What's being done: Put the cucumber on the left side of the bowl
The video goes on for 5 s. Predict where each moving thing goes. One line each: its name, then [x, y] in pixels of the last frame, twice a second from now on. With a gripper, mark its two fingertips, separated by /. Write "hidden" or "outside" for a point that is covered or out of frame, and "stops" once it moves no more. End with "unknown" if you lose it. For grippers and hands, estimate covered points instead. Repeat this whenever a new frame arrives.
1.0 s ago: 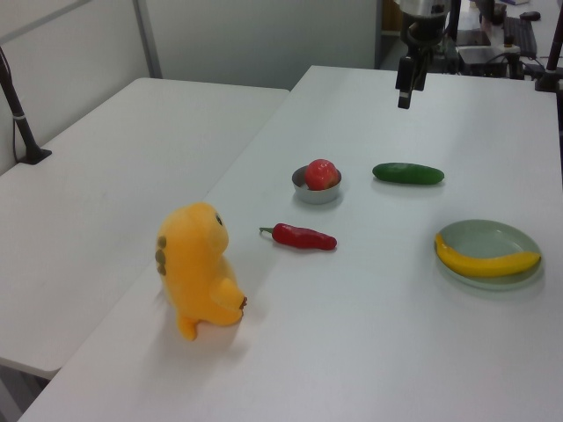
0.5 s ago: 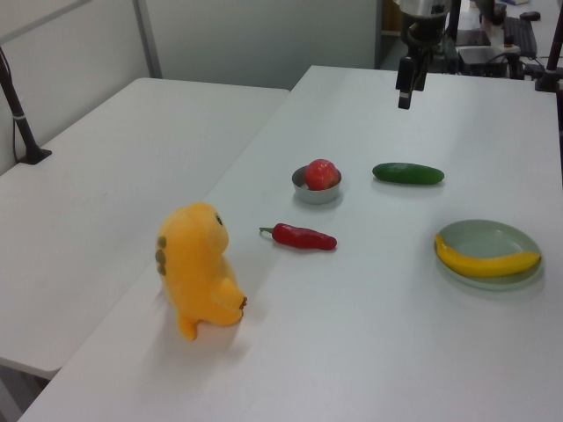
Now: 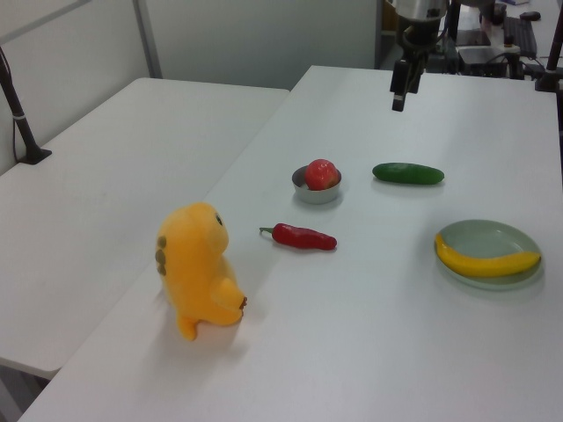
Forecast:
green cucumber: [408, 174] [408, 174] [408, 174] [408, 174] [408, 174] [408, 174] [408, 174] [403, 167] [385, 150] [353, 140] [328, 158]
gripper: [411, 93]/[397, 110] [401, 103]/[386, 120] [413, 105]/[401, 125] [414, 123]/[403, 144] [411, 144]/[400, 166] [413, 157]/[405, 180] [411, 166]/[405, 185] [408, 169]/[404, 181] [388, 140]/[383, 152] [358, 129]/[350, 140] [330, 153]/[321, 164]

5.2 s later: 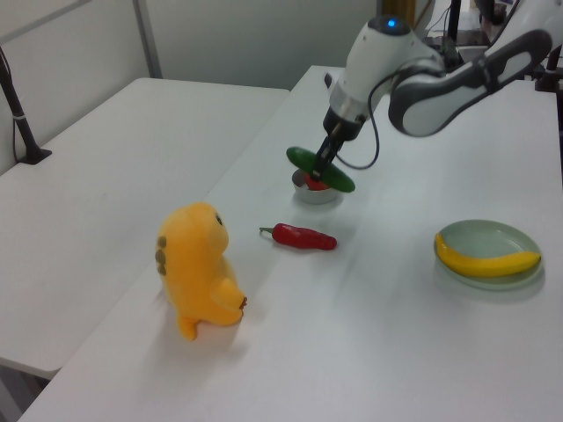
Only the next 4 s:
green cucumber: [320, 170] [313, 187] [312, 191] [315, 199] [319, 211] stops
gripper: [323, 167]/[315, 178] [314, 188]/[307, 200] [314, 188]/[307, 200] [317, 185]/[308, 199] [320, 178]/[307, 200] [345, 153]/[330, 176] [401, 115]/[384, 137] [426, 96]/[408, 114] [422, 106]/[404, 125]

